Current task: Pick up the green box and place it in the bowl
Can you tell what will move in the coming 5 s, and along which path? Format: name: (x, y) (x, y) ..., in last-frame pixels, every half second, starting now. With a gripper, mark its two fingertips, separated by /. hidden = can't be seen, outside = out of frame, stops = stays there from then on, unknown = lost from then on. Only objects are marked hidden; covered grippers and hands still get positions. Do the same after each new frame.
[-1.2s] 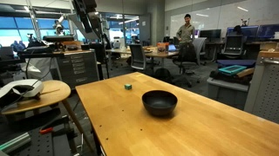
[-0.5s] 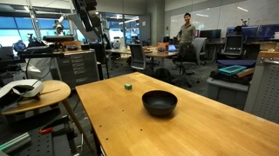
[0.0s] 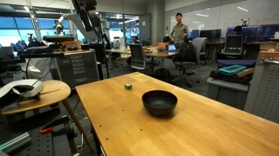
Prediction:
gripper: (97, 26)/(90, 31) (99, 30)/(94, 34) (112, 41)/(107, 42) (121, 46)/(115, 47) (129, 57)/(121, 57) (128, 67)/(120, 66) (127, 72)/(119, 71) (130, 79)/(122, 77) (133, 83)/(124, 81) (132, 87)/(124, 84) (131, 89)/(125, 87)

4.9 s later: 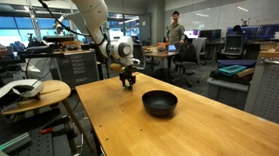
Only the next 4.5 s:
small green box: (128, 87) (135, 83) (141, 80) (151, 75) (161, 79) (166, 88) (163, 94) (160, 100) (158, 104) (159, 104)
gripper: (131, 89)/(124, 86) (135, 88)/(131, 86) (143, 82)/(139, 81) (153, 76)/(149, 74) (163, 82)/(159, 80) (169, 92)/(165, 89) (163, 102)/(159, 98) (161, 108)/(156, 103) (165, 101)/(158, 94) (162, 82)/(153, 78)

